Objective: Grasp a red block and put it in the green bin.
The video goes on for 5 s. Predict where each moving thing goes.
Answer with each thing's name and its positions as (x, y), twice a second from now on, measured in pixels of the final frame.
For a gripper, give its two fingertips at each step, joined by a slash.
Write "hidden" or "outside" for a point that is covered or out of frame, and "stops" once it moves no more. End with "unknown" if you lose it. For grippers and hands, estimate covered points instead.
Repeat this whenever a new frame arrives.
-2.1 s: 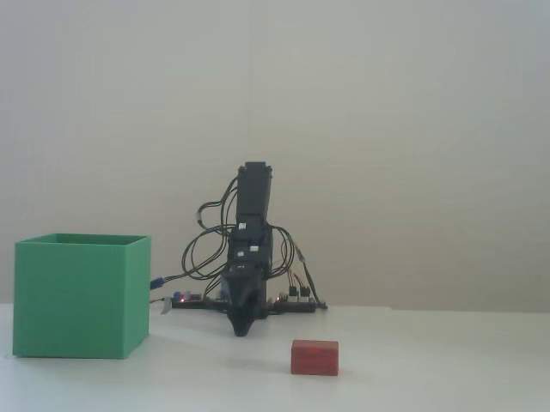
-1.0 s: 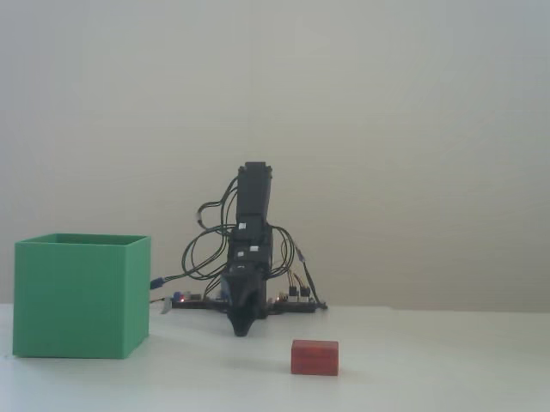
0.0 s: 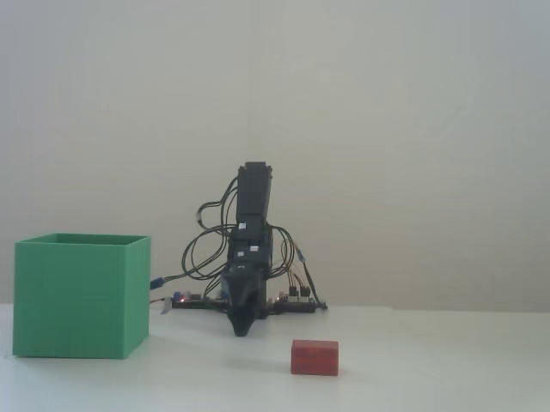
black robot gripper: (238, 307)/(241, 334) (234, 303)/(239, 325) (260, 250)/(266, 258) (278, 259)/(268, 270) (256, 285)/(256, 291) (252, 301)/(259, 304) (267, 312)/(273, 312) (283, 322)/(287, 320) (301, 326)/(305, 324) (311, 337)/(311, 335) (304, 354)/(303, 350)

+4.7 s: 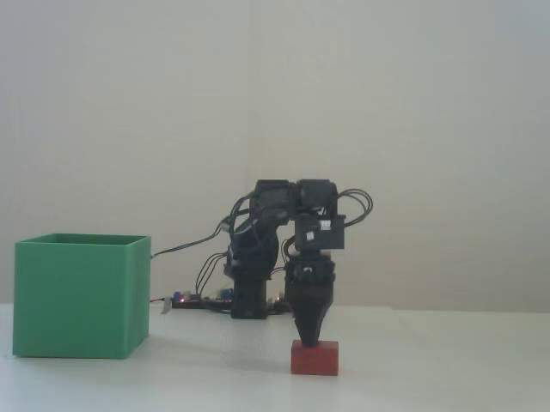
red block: (315, 357) (315, 357) (315, 357) (308, 344) (266, 233) (188, 148) (138, 153) (112, 177) (99, 191) hidden hidden
black robot gripper: (309, 345)/(306, 342) (300, 360)/(302, 354) (307, 373)/(302, 364) (296, 358)/(295, 350) (250, 236)/(258, 247) (167, 144)/(186, 169) (114, 148)/(139, 172) (89, 172)/(115, 193) (75, 187)/(102, 206) (74, 187)/(103, 209) (76, 185)/(105, 210)

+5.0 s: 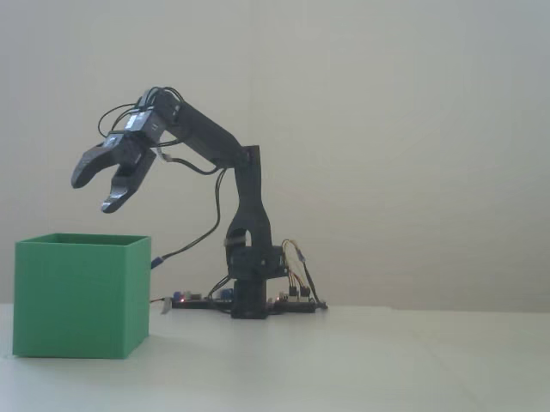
black robot gripper: (76, 185)/(105, 210) (138, 119)/(155, 156) (168, 137)/(183, 172) (199, 155)/(212, 188) (224, 179)/(235, 210) (230, 225)/(239, 254) (236, 270)/(243, 298) (242, 307)/(247, 333) stops

